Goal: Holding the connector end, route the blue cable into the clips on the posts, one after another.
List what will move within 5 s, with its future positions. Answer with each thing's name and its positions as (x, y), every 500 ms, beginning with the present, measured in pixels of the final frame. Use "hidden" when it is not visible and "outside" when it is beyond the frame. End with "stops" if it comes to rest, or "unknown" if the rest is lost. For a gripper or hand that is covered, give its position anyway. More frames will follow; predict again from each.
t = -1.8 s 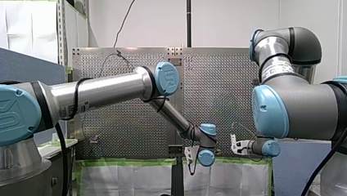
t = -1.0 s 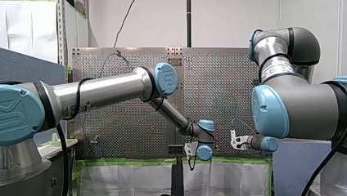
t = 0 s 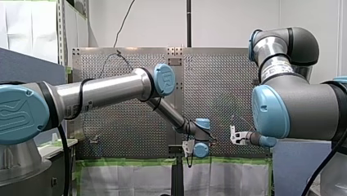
robot's left gripper: (207, 141) (207, 144) (206, 138) (206, 138) (207, 139) (207, 142) (209, 145) (212, 147) (216, 146) (217, 143) (217, 143)

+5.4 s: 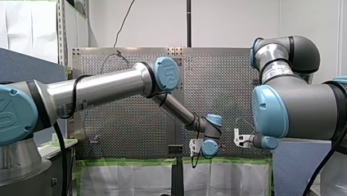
robot's left gripper: (216, 144) (218, 147) (216, 138) (215, 142) (209, 145) (215, 136) (219, 127) (214, 123) (211, 138) (204, 145) (204, 145)
robot's right gripper: (239, 141) (241, 148) (243, 147) (242, 149) (244, 148) (243, 147) (242, 146) (241, 146) (240, 146) stops

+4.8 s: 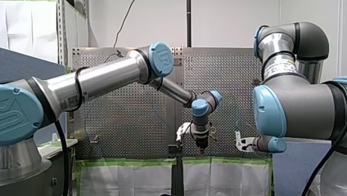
robot's left gripper: (204, 148) (203, 143) (204, 148) (202, 158) (201, 156) (198, 163) (195, 169) (200, 172) (205, 168) (204, 167) (207, 157)

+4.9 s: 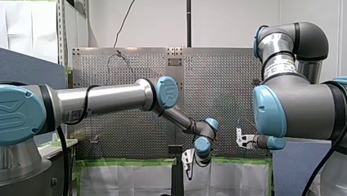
robot's left gripper: (207, 160) (207, 154) (209, 150) (207, 149) (211, 147) (211, 146) (209, 145) (208, 144) (210, 145) (210, 147) (209, 153)
robot's right gripper: (240, 142) (240, 142) (240, 143) (241, 151) (239, 151) (238, 148) (236, 145) (236, 144) (238, 143) (239, 144) (239, 148)

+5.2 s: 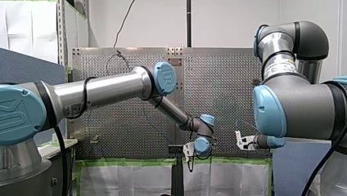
blue cable: (145, 114) (147, 113) (149, 113) (148, 113) (147, 113) (146, 113) (149, 111) (150, 110) stops
robot's left gripper: (209, 148) (209, 147) (212, 146) (210, 146) (208, 145) (206, 142) (208, 141) (206, 141) (209, 141) (209, 140) (208, 149)
robot's right gripper: (241, 145) (247, 143) (246, 142) (245, 142) (244, 139) (243, 139) (242, 139) (241, 137) (241, 140) (242, 143) (242, 145)

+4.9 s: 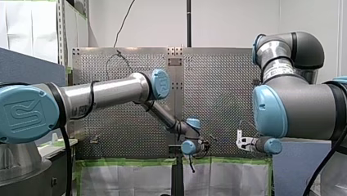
robot's left gripper: (209, 145) (206, 149) (207, 138) (204, 138) (206, 137) (201, 142) (199, 153) (202, 145) (211, 144) (215, 142) (215, 141)

